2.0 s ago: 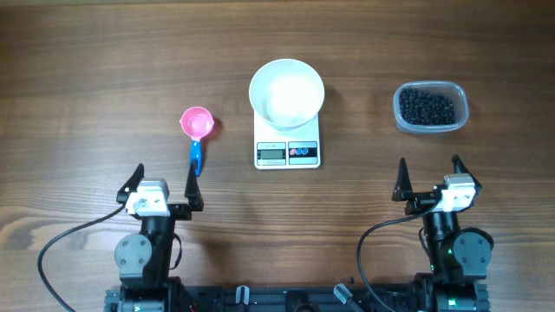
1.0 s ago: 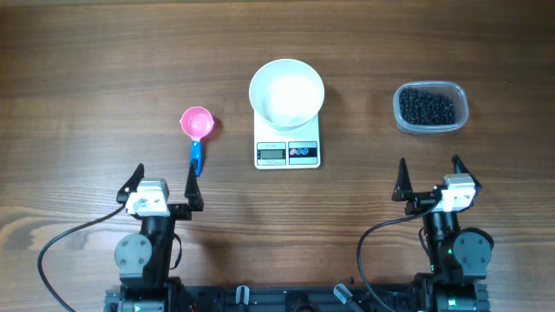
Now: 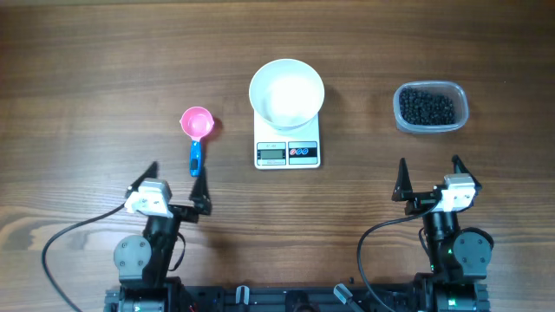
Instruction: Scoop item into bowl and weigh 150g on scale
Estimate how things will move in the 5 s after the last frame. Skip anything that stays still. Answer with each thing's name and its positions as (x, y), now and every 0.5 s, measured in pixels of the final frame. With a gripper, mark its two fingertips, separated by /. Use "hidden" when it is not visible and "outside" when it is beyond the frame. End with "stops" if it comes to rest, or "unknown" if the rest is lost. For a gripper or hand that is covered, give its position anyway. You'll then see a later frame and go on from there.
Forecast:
pink scoop with blue handle: (197, 136) (197, 136) (197, 136) (197, 136) (197, 136) (197, 136) (197, 136) (198, 136) (194, 136) (188, 131) (184, 110)
robot's left gripper: (160, 163)/(204, 168) (193, 160)/(226, 190) (180, 162)/(215, 154) (179, 171)/(213, 150) (174, 169)/(204, 151) (176, 164)/(202, 149) (189, 157)/(207, 147) (199, 156)/(209, 149) (201, 154)/(206, 150) (204, 145)/(204, 145) (201, 120)/(202, 120)

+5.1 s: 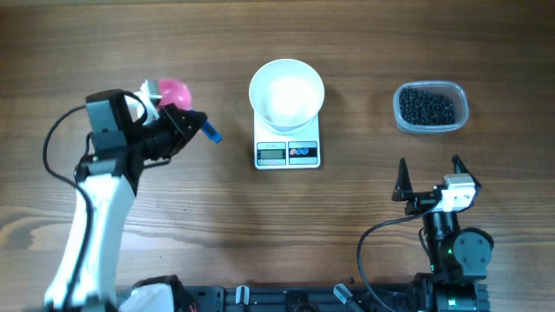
pink scoop with blue handle: (184, 106) (221, 103) (256, 102) (297, 111) (325, 121) (353, 131) (359, 139) (360, 144) stops
robot's left gripper: (206, 117)/(207, 117) (251, 120)/(251, 120) (276, 108)/(276, 108) (331, 126)/(331, 126) (375, 146)/(375, 146) (380, 151)/(380, 150) (378, 153)/(378, 153) (384, 160)/(384, 160) stops
robot's right gripper: (403, 159)/(452, 157) (385, 165)/(422, 157) (400, 181)/(391, 164) (395, 198)/(370, 185) (391, 198)/(370, 190) (385, 185)/(370, 185) (390, 179)/(376, 180) (389, 179)/(376, 181) (388, 179)/(377, 180) stops

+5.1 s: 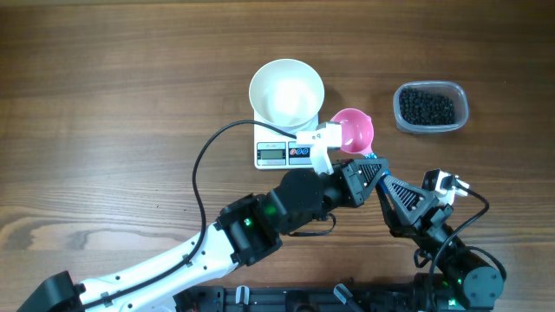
robot's left gripper: (386, 163)/(386, 163) (386, 163)/(386, 163) (386, 163)/(386, 163) (386, 163)/(386, 163) (376, 164)/(399, 162) (378, 160)/(391, 159) (372, 157)/(390, 155) (376, 153)/(379, 152) stops

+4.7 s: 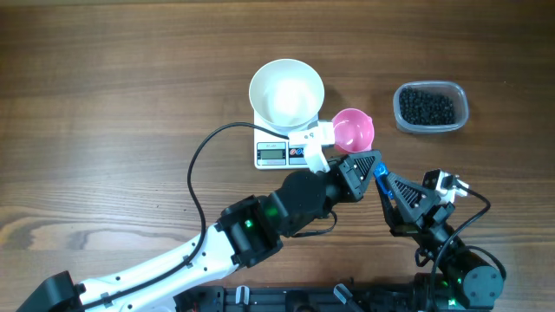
pink scoop with blue handle: (362, 147) (362, 147) (362, 147) (362, 147) (370, 141) (393, 134) (407, 127) (410, 120) (415, 117) (418, 119) (418, 121)
robot's left gripper: (378, 154)/(378, 154) (378, 154)/(378, 154) (379, 154)/(379, 154) (365, 156)/(392, 152) (358, 162)/(388, 156) (320, 166)/(358, 167) (235, 175)/(277, 165) (225, 177)/(267, 165) (236, 184)/(278, 173) (239, 155)/(287, 150) (252, 164)/(293, 159)
robot's right gripper: (387, 175)/(380, 177) (386, 176)/(379, 178) (384, 177)/(380, 178) (382, 177)/(381, 178) (389, 169)/(388, 169) (407, 165)/(407, 166) (426, 148)/(427, 149) (422, 134)/(424, 135) (427, 130)/(430, 131) stops

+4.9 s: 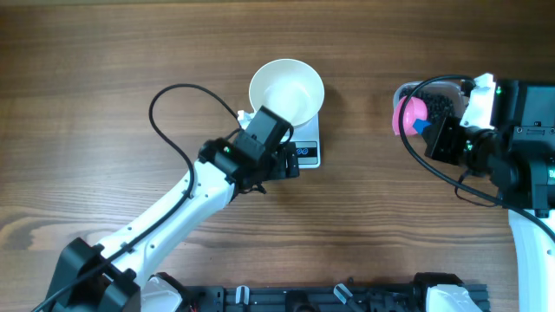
robot's left gripper: (251, 165)/(293, 160) (249, 166)/(289, 161) (254, 154)/(295, 151) stops

